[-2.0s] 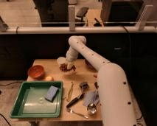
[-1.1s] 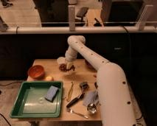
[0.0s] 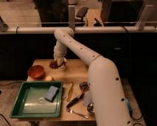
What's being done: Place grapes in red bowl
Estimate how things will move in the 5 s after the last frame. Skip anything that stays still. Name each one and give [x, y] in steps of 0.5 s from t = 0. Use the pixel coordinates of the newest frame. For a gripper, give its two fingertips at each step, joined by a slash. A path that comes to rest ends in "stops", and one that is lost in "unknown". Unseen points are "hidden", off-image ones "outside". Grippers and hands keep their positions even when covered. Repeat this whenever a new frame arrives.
bunch of dark red grapes: [57, 65] [52, 64] [48, 63] [45, 64] [41, 66] [38, 68] [36, 68] [35, 69] [36, 70] [37, 73] [37, 73]
robot's right gripper: [55, 63]/[55, 63] [50, 63]/[49, 62] [46, 62]/[45, 62] [44, 62]/[43, 62] [39, 64]/[38, 64] [37, 65]/[36, 64] [35, 66]/[34, 65] [37, 68]/[30, 64] [41, 69]/[26, 61] stops

